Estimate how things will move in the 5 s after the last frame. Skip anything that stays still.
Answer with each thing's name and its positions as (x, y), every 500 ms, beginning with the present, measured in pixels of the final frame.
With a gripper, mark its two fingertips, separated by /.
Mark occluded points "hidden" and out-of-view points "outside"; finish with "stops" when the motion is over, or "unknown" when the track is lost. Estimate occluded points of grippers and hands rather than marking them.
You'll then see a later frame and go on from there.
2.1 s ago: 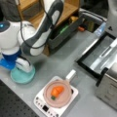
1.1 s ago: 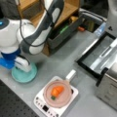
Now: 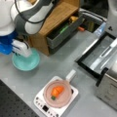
teal bowl: (26, 59) (31, 60) (39, 61) (52, 60) (65, 60) (75, 55) (81, 50) (89, 47) (97, 46) (105, 45) (109, 46)
gripper: (17, 54)/(18, 54) (23, 54)/(23, 54) (30, 57)/(31, 57) (40, 60)/(40, 61) (56, 57)/(56, 57) (64, 49)/(65, 49) (70, 44)/(70, 44) (81, 38)/(81, 39) (89, 36)/(90, 36) (94, 38)/(94, 38) (100, 42)/(100, 42)

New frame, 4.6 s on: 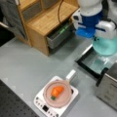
teal bowl: (106, 44) (110, 47) (113, 50) (114, 51) (115, 52) (115, 52) (114, 52) stops
gripper: (95, 39)/(96, 39) (101, 43)/(102, 43) (103, 45)/(104, 45) (104, 45)/(105, 45) (105, 45)/(106, 46) (105, 45)/(105, 45) (102, 43)/(109, 46) (98, 42)/(112, 48) (94, 40)/(108, 46) (83, 39)/(96, 46) (64, 47)/(76, 56)

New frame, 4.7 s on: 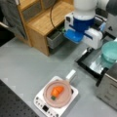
gripper: (76, 41)/(88, 49) (58, 51)/(70, 60) (56, 60)/(69, 69) (53, 72)/(67, 81) (45, 83)/(58, 92) (44, 87)/(57, 97) (47, 87)/(59, 98) (46, 86)/(58, 96) (48, 85)/(60, 96) (48, 85)/(60, 96) (50, 86)/(62, 96)

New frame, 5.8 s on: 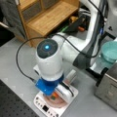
orange toy carrot: (57, 92) (57, 92) (57, 93) (57, 93) (57, 90) (57, 86) (57, 82) (57, 76) (54, 75) (54, 76) (54, 76)
gripper: (50, 85)/(62, 96) (51, 85)/(63, 96) (55, 88)/(60, 93) (55, 89)/(60, 93) (55, 84)/(60, 89) (54, 80)/(60, 85) (54, 77)/(60, 82) (54, 71)/(60, 76) (53, 71)/(59, 76) (52, 71)/(54, 78) (54, 72)/(51, 79)

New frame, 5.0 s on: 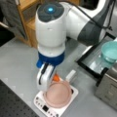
orange toy carrot: (54, 76) (49, 76) (47, 75) (49, 74) (52, 71) (56, 66) (65, 59) (77, 54) (91, 53) (105, 51) (113, 50)
gripper: (54, 72)/(51, 79) (51, 72)/(45, 77) (50, 71)/(43, 76) (50, 71)/(44, 76) (55, 68)/(48, 73) (57, 62)/(51, 67) (67, 55)/(61, 60) (78, 50)/(73, 55) (91, 49)/(86, 54) (107, 46)/(102, 51) (113, 45)/(108, 50)

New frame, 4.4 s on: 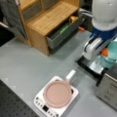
orange toy carrot: (103, 52) (112, 50) (115, 50) (115, 50) (115, 49) (115, 47) (115, 51) stops
gripper: (104, 47)/(99, 52) (112, 45)/(108, 50) (115, 45)/(111, 49) (115, 45)/(112, 50) (115, 44)/(110, 49) (115, 42)/(111, 47) outside/(109, 47) outside/(107, 48) outside/(107, 49) (113, 37)/(103, 46) (99, 34)/(91, 43)

